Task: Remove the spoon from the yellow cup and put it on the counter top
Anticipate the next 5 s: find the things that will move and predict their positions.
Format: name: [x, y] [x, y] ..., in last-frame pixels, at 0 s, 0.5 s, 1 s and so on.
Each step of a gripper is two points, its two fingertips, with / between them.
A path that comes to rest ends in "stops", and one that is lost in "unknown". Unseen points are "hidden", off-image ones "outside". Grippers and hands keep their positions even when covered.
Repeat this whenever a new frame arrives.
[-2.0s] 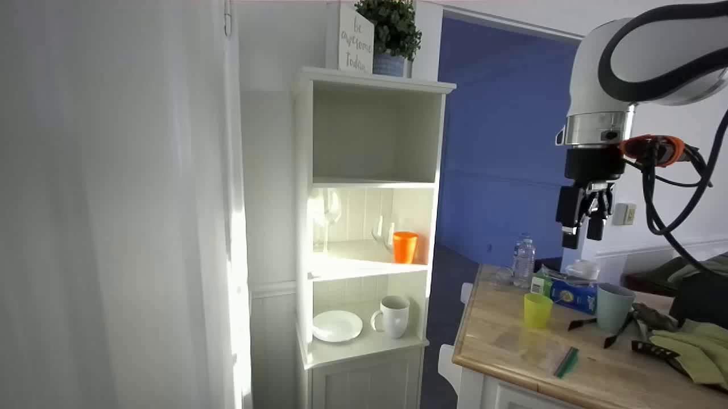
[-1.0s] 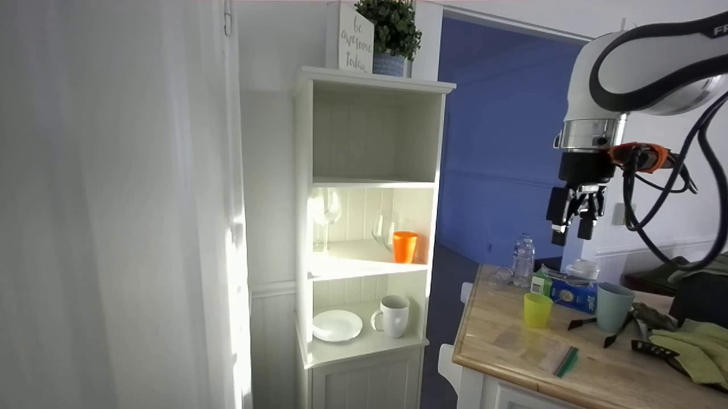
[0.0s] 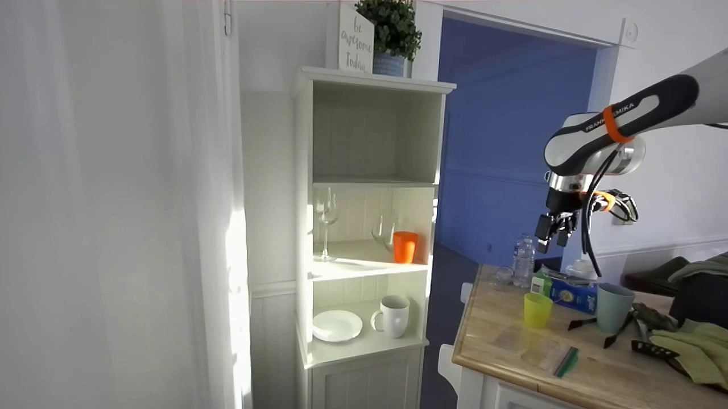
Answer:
spoon: [541, 301] [541, 301] [541, 301] [541, 301] [541, 301] [541, 301] [541, 301] [541, 301] [541, 296] [540, 290] [542, 275]
gripper: [561, 246]/[543, 252] [566, 248]/[547, 255] [569, 260]/[550, 267] [570, 278]/[551, 284] [572, 288]/[553, 294] [566, 295]/[549, 299] [562, 300]/[551, 303] [559, 301]/[554, 302] [557, 300]/[556, 300] [553, 289]/[551, 290] [557, 271]/[555, 271]

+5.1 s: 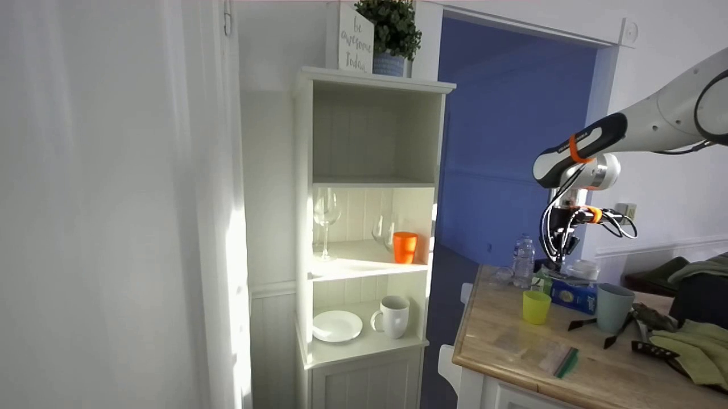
spoon: [543, 273] [542, 271] [542, 272] [545, 282] [546, 287] [548, 294] [551, 306] [557, 314] [559, 319] stops
gripper: [557, 268]/[555, 268] [551, 249]/[549, 248] [560, 262]/[558, 261] [563, 282]/[561, 282] [564, 286]/[561, 285] [565, 294]/[562, 293] [560, 307]/[558, 306] [564, 315]/[561, 315] [564, 317]/[561, 317] [568, 320]/[556, 317] [573, 314]/[549, 308]

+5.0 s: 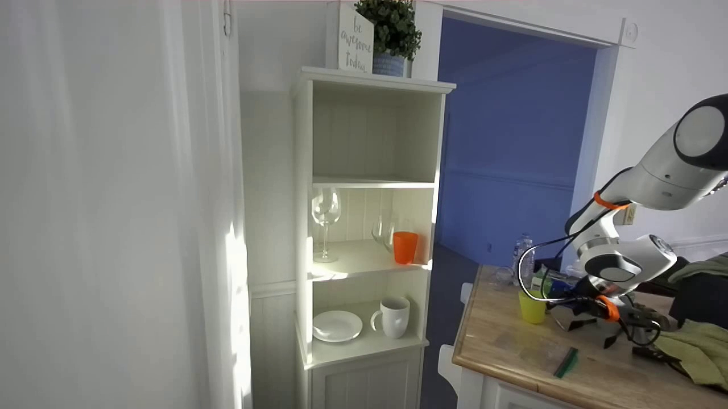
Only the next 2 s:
gripper: [573, 314]/[549, 308] [572, 287]/[548, 283] [588, 292]/[563, 291] [618, 308]/[591, 310] [628, 304]/[600, 304]

